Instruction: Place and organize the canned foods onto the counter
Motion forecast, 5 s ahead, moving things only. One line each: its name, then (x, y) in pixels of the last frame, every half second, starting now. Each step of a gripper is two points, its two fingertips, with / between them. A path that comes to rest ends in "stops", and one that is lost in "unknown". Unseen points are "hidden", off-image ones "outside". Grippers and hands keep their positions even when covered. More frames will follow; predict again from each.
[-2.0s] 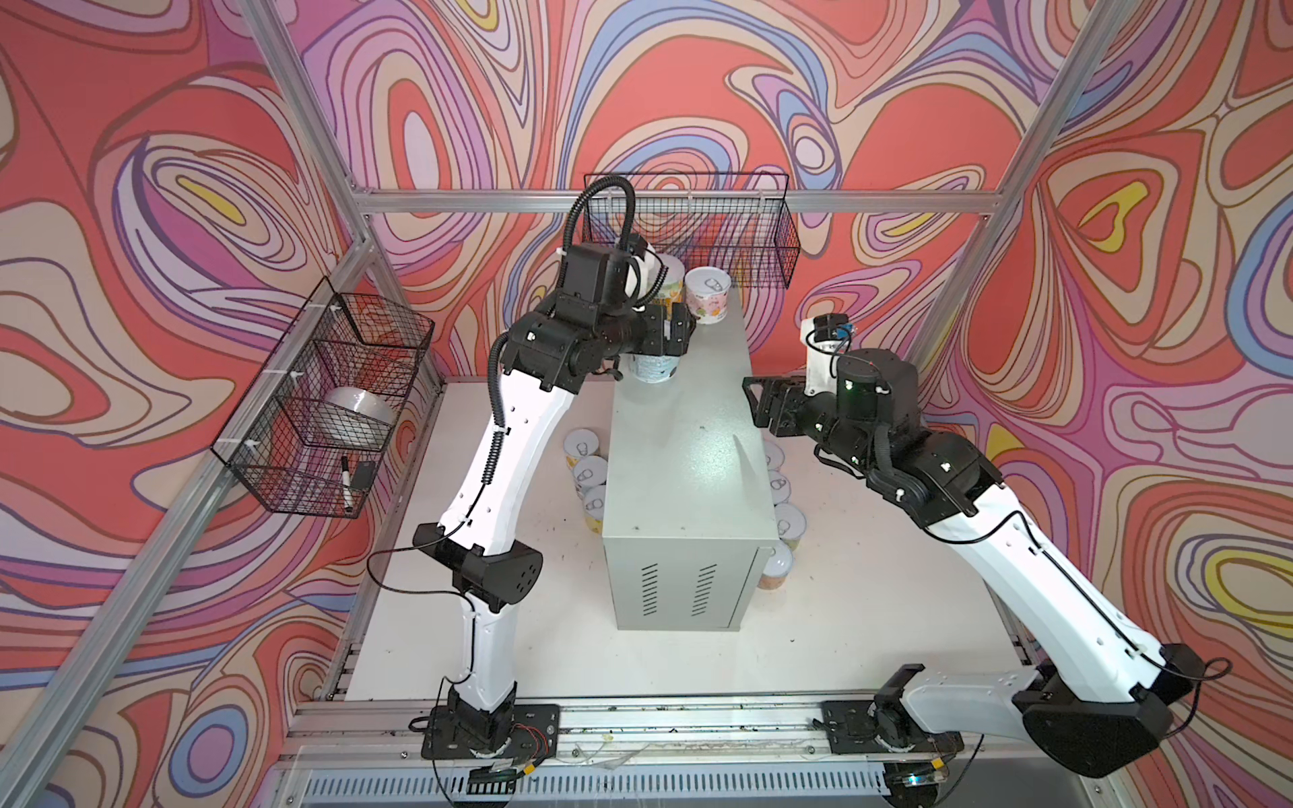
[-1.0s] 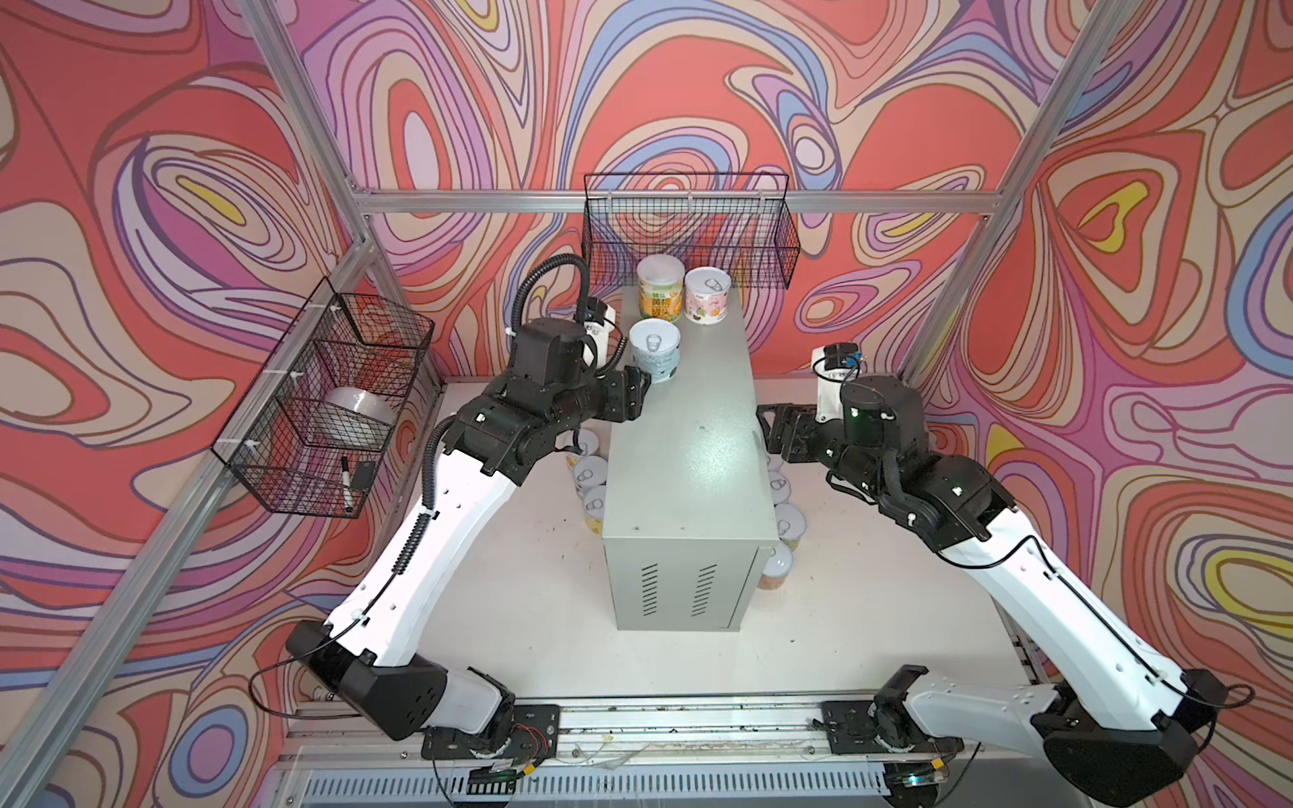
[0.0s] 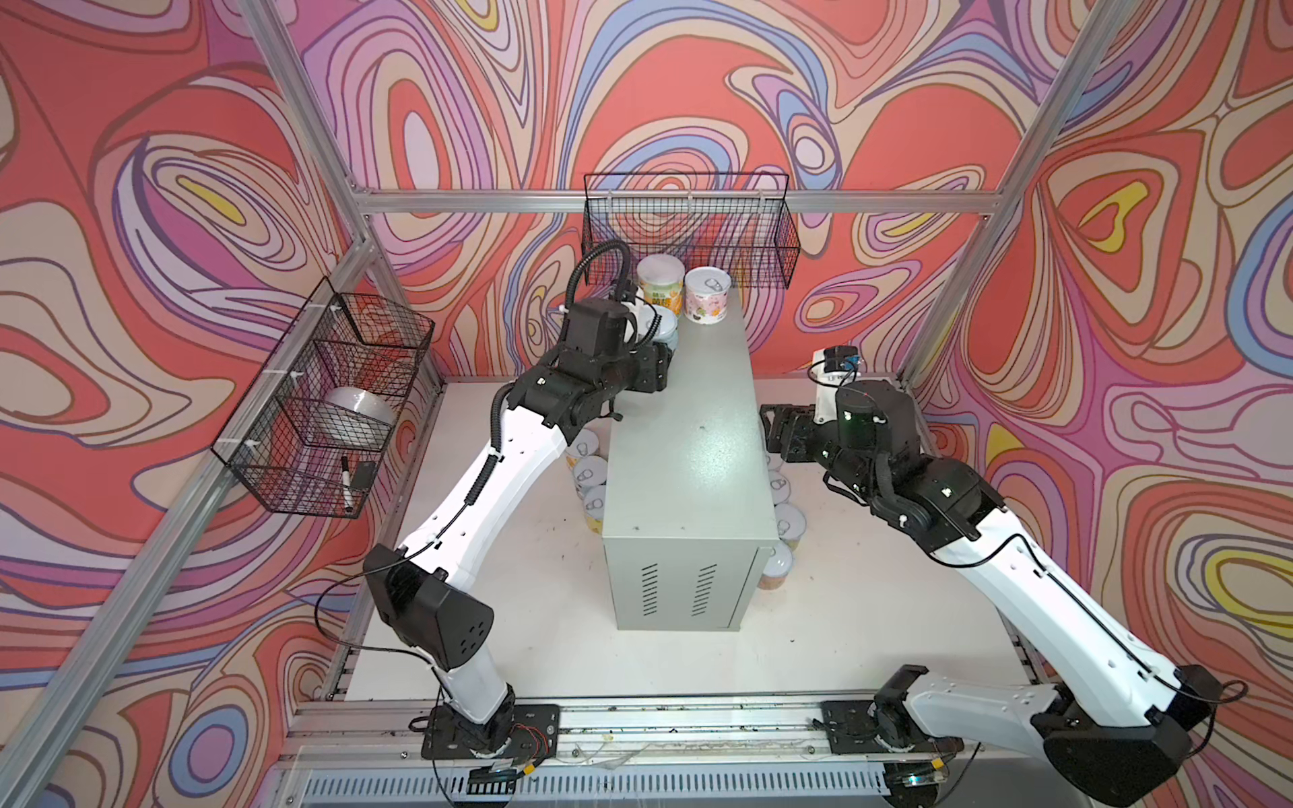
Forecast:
robot's left gripper: (631, 350)/(669, 354) (635, 341)/(673, 345) (628, 337)/(681, 342) (577, 345)/(639, 351) (511, 423)/(578, 428) (504, 489)/(567, 488) (511, 530)/(570, 523) (521, 549)/(576, 538) (536, 539)/(589, 528) stops
robot's right gripper: (762, 409)/(807, 409) (761, 408)/(806, 409) (766, 416)/(811, 416) (792, 457)/(840, 460) (787, 510)/(833, 513) (782, 533)/(827, 539) (781, 551)/(826, 560) (769, 553)/(813, 564) (758, 554)/(800, 564) (747, 557)/(789, 564) (748, 553)/(787, 560)

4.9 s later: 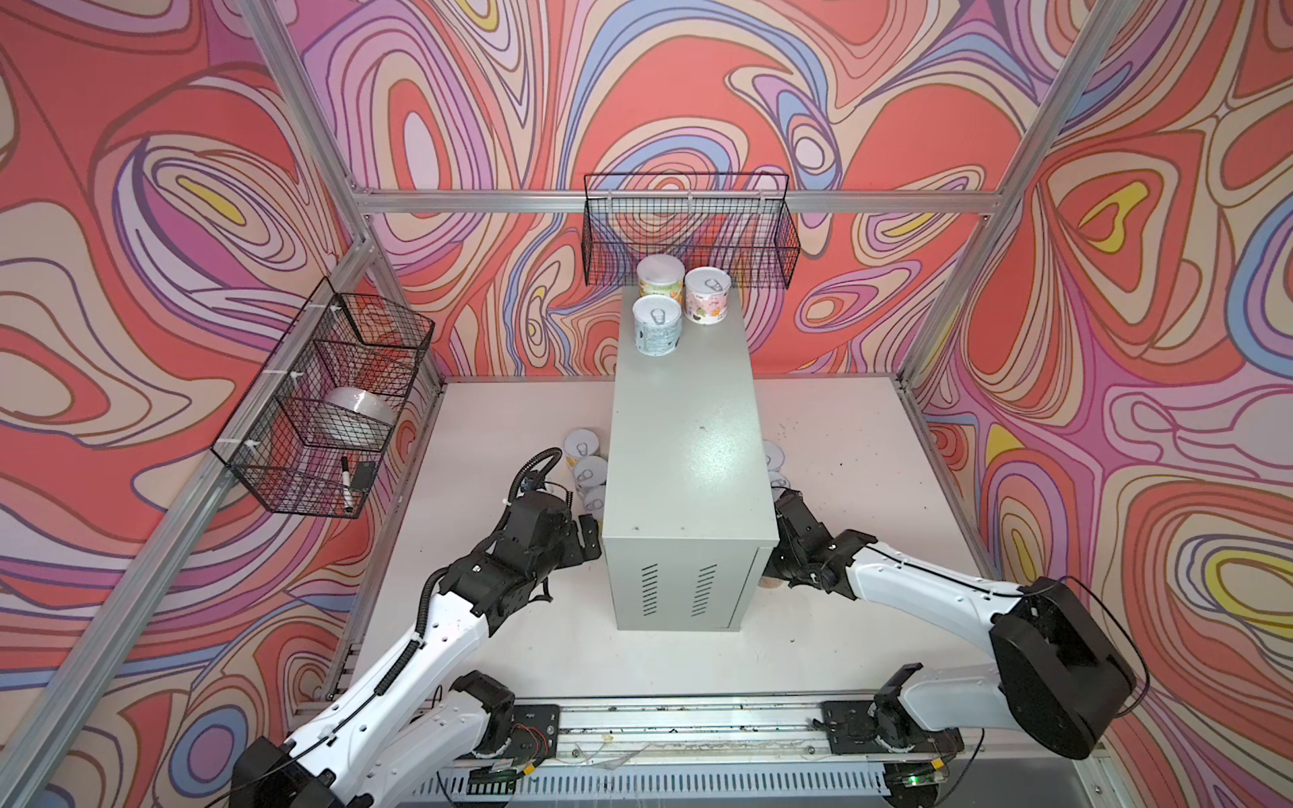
orange can: (772, 566) (770, 560) (771, 561) (778, 568) (802, 541) (830, 471) (809, 391) (766, 374) (723, 358) stops
robot's left gripper: (544, 536)/(595, 525) (548, 532)/(598, 522) (549, 524)/(599, 514) (553, 509)/(604, 501) (544, 502)/(595, 494) (525, 472)/(579, 463) (523, 443)/(581, 439) stops
robot's right gripper: (747, 554)/(787, 561) (748, 547)/(787, 554) (749, 548)/(787, 555) (762, 561)/(800, 567) (786, 534)/(828, 539) (810, 463)/(858, 465) (775, 364)/(824, 360) (734, 353)/(777, 349) (709, 348)/(751, 347) (703, 344)/(745, 344) (692, 330)/(741, 331)

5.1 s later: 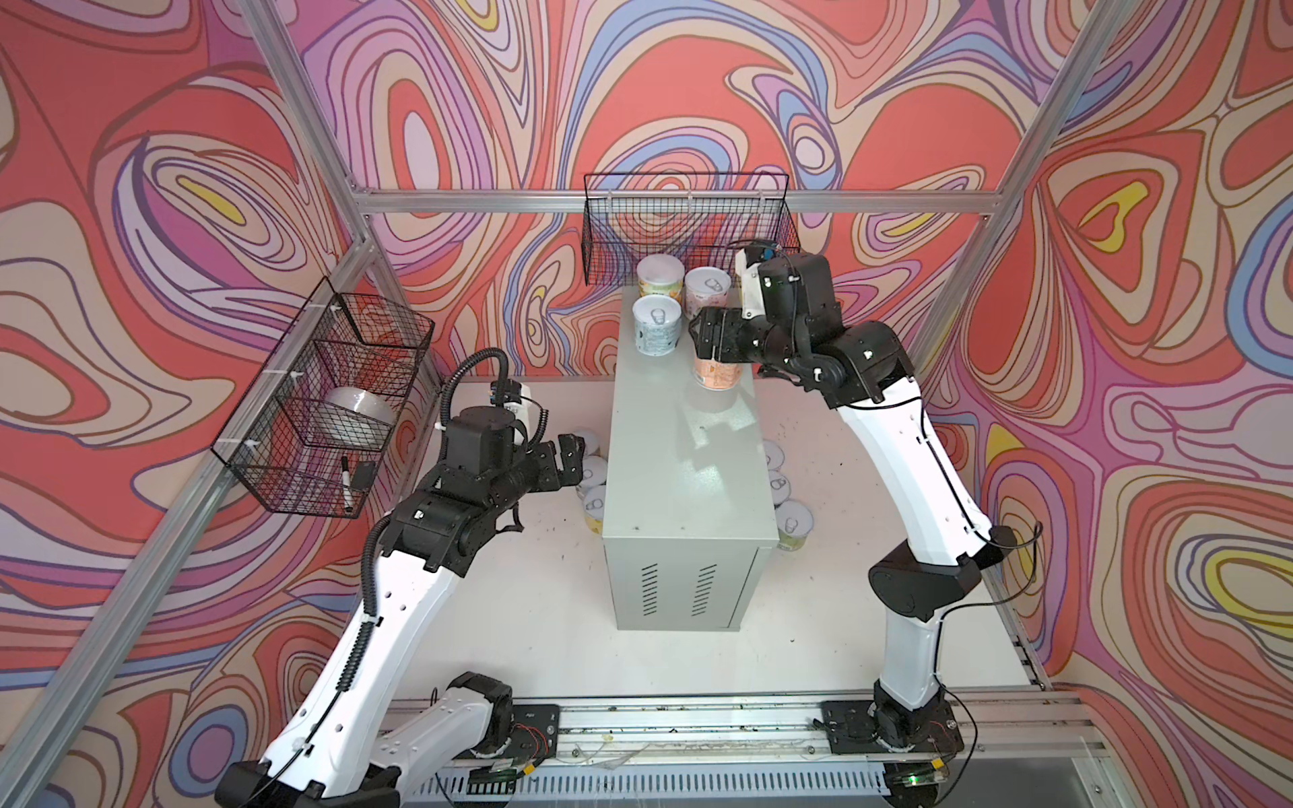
orange can: (717, 358) (717, 358) (717, 358) (716, 354) (711, 346) (707, 334) stops
robot's left gripper: (526, 447)/(582, 443) (528, 447)/(583, 442) (534, 449)/(588, 445) (535, 452)/(588, 449) (539, 456)/(591, 452) (540, 457)/(592, 453) (540, 457)/(592, 452) (539, 464)/(592, 459) (527, 500)/(579, 490) (529, 523)/(579, 510) (536, 526)/(585, 513)
robot's right gripper: (691, 326)/(741, 327) (704, 318)/(751, 317) (711, 369)/(750, 362) (709, 382)/(738, 377) (705, 358)/(732, 355) (701, 345)/(728, 343) (697, 339)/(722, 338) (739, 352)/(770, 351) (806, 438)/(844, 444) (799, 494)/(846, 503) (795, 513)/(839, 525)

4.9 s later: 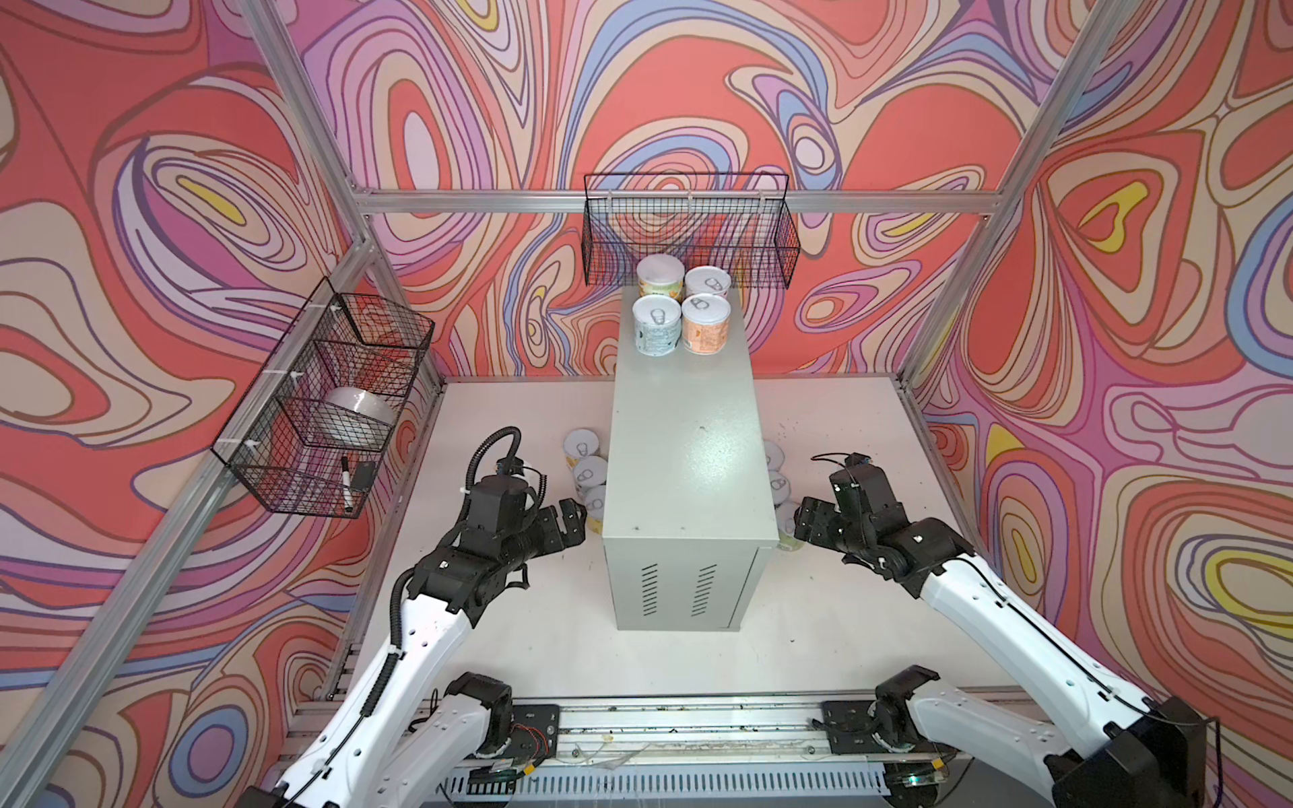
green can: (794, 525) (794, 525) (794, 525) (791, 525) (788, 523) (787, 523) (790, 529) (806, 495) (834, 408) (808, 377) (750, 374)
robot's left gripper: (534, 524)/(583, 511) (537, 539)/(585, 524) (542, 530)/(589, 516) (547, 527)/(593, 512) (549, 525)/(594, 511) (549, 525)/(594, 511) (549, 524)/(594, 510) (546, 513)/(593, 500) (535, 488)/(587, 481) stops
robot's right gripper: (797, 514)/(841, 526) (786, 518)/(830, 530) (776, 512)/(818, 524) (771, 514)/(811, 525) (769, 520)/(806, 529) (768, 515)/(805, 524) (773, 526)/(810, 535) (789, 487)/(829, 495) (807, 404)/(853, 407) (779, 375)/(825, 371) (722, 373)/(768, 363)

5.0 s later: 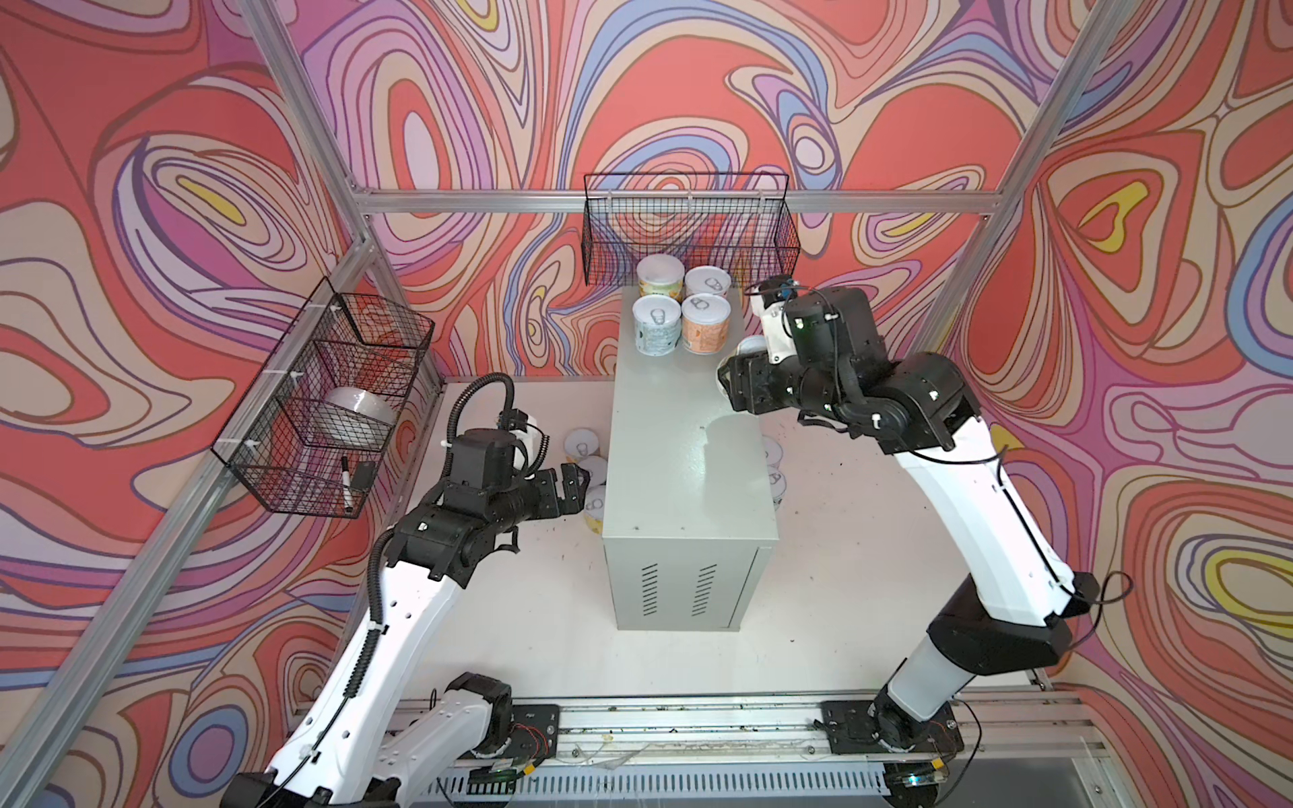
green can: (750, 374) (707, 378) (693, 380) (693, 380) (693, 380) (693, 380) (691, 378) (681, 373) (664, 362) stops
robot's right gripper: (722, 373)/(768, 363) (677, 373)/(721, 361) (675, 379)/(719, 367) (663, 374)/(712, 362) (659, 358)/(710, 346) (703, 368)/(746, 354) (685, 395)/(722, 379) (673, 390)/(706, 376) (656, 382)/(687, 369) (649, 379)/(680, 368) (693, 373)/(739, 360)

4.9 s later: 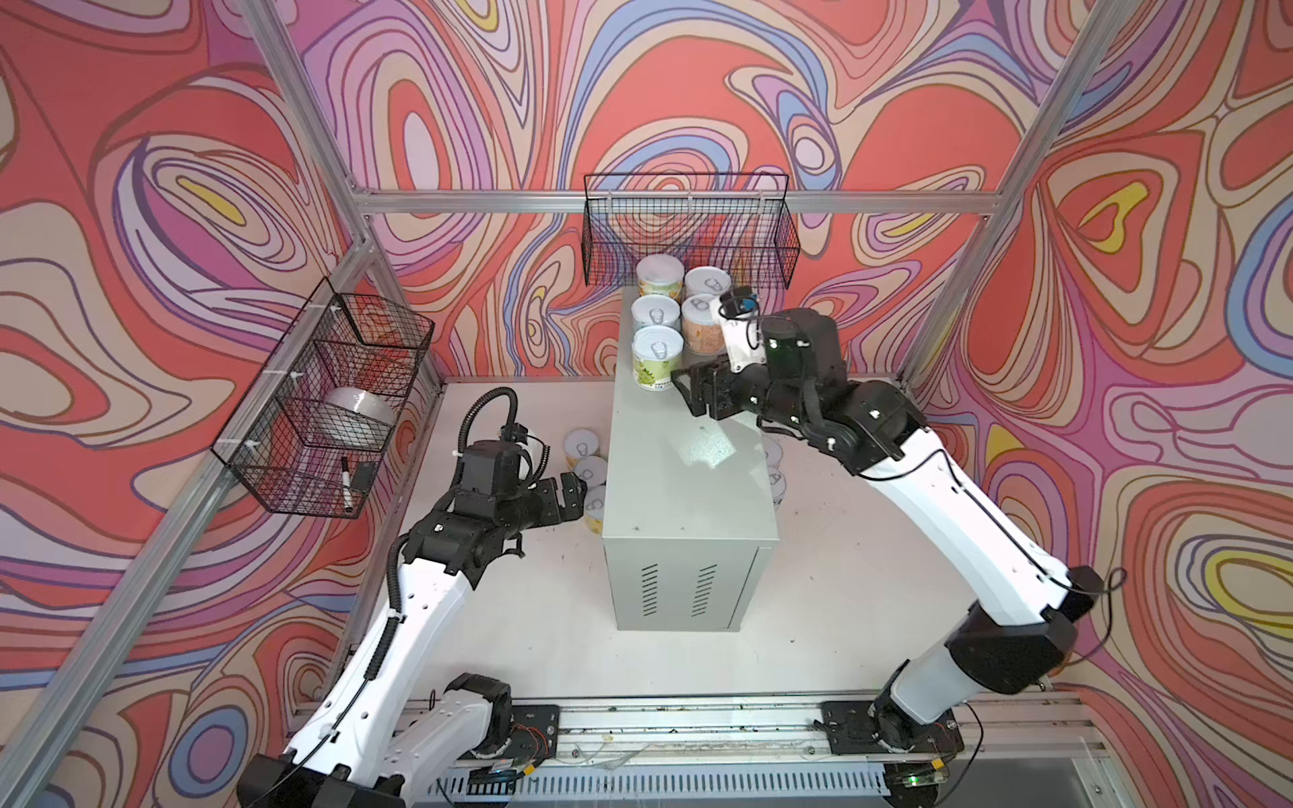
robot's left gripper: (533, 495)/(584, 486) (541, 529)/(587, 514) (555, 522)/(598, 508) (556, 517)/(599, 504) (536, 519)/(582, 508) (505, 533)/(555, 517) (536, 512)/(586, 500) (544, 522)/(592, 512) (552, 526)/(596, 517) (552, 525)/(592, 515) (555, 519)/(584, 511)
robot's right gripper: (673, 375)/(717, 361) (731, 418)/(777, 415) (757, 420)/(804, 420) (785, 425)/(832, 431) (785, 426)/(831, 431) (781, 427)/(826, 432) (795, 438)/(839, 448) (810, 477)/(851, 494) (809, 485)/(850, 502) (804, 485)/(842, 503) (800, 488)/(838, 505)

